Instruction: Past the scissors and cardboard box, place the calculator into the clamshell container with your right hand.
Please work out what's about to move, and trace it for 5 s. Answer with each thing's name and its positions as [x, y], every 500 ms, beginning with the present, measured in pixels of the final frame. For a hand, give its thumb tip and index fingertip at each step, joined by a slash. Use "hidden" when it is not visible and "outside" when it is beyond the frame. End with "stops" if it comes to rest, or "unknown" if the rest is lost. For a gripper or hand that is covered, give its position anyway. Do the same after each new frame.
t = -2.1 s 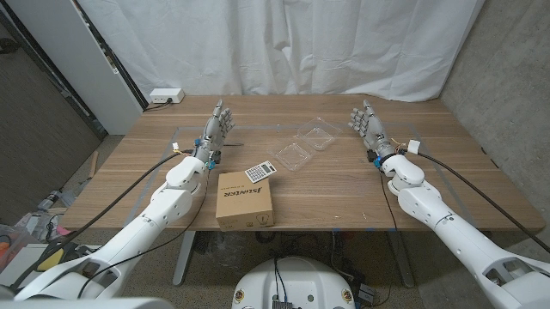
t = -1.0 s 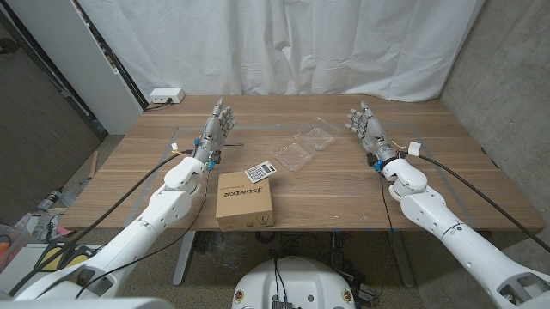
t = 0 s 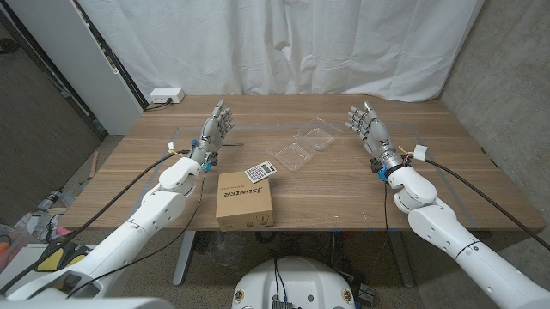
right robot hand: [365, 102]/[352, 108] [362, 104]/[346, 108] [357, 107]/[342, 110] [355, 109]/[338, 110] [350, 111]/[335, 112] [346, 115]/[332, 114] [339, 121]/[331, 117] [333, 128]/[330, 122] [330, 136]/[328, 126] [328, 149]/[325, 129] [324, 158]/[323, 131]

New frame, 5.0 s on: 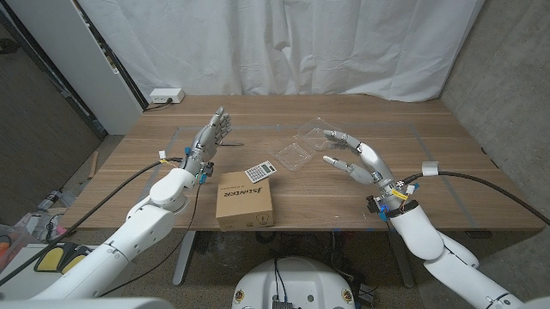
left robot hand: [222, 108]/[228, 114] [221, 107]/[227, 113] [217, 107]/[224, 113] [213, 106]/[220, 112] [213, 103]/[221, 110] [212, 101]/[220, 108] [211, 102]/[219, 109] [209, 104]/[217, 110] stops
right robot hand: [324, 158]/[323, 131] [319, 166]/[318, 138] [310, 172]/[309, 146] [304, 176]/[302, 151] [303, 180]/[299, 155] [302, 182]/[298, 160] [298, 185]/[295, 163] [295, 185]/[292, 164] [293, 185]/[288, 164] [290, 184]/[284, 164] [287, 182]/[280, 163]

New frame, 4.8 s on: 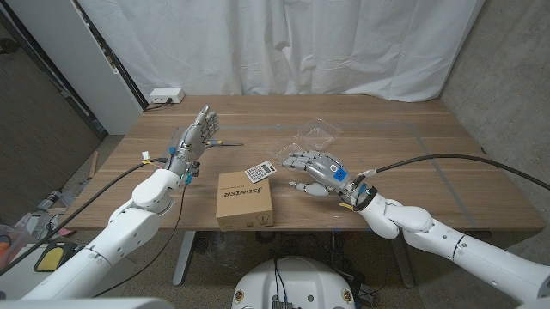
right robot hand: [289, 183]/[283, 163] [285, 182]/[277, 164] [282, 181]/[272, 164] [278, 180]/[268, 163] [273, 178]/[264, 162] [272, 177]/[264, 164] stops

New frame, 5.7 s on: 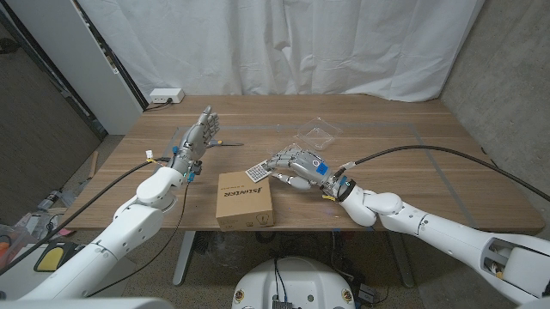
white calculator: [260, 171] [260, 171] [260, 170] [260, 170] [263, 168] [265, 163] [267, 156] [269, 151] [273, 148] [276, 146] [278, 143]
left robot hand: [210, 106]/[217, 114] [209, 106]/[216, 113] [207, 106]/[214, 114] [206, 106]/[213, 114] [206, 104]/[213, 112] [206, 102]/[213, 110] [205, 100]/[212, 108] [202, 98]/[211, 106] [201, 97]/[209, 105] [198, 97]/[207, 104] [196, 97]/[204, 104]
right robot hand: [272, 174]/[264, 167] [269, 173]/[261, 168] [269, 173]/[260, 168] [269, 171]/[260, 167] [271, 166]/[262, 165] [273, 160]/[263, 160] [275, 153]/[265, 154] [277, 148]/[268, 148] [280, 146]/[273, 145] [283, 144]/[276, 142] [286, 142]/[279, 139]

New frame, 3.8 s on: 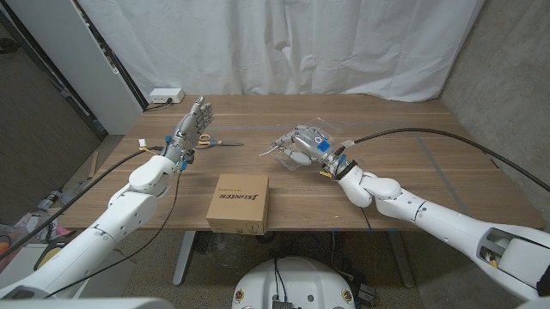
white calculator: [272, 149] [274, 147] [277, 144] [280, 144] [282, 144] [284, 145] [287, 147] [290, 149] [293, 153] stops
right robot hand: [279, 147]/[272, 146] [282, 145]/[275, 143] [285, 142]/[278, 140] [287, 142]/[281, 139] [289, 143]/[283, 140] [291, 143]/[285, 140] [294, 144]/[289, 140] [297, 149]/[291, 140] [297, 149]/[293, 138] [295, 145]/[293, 133] [293, 138]/[291, 125]

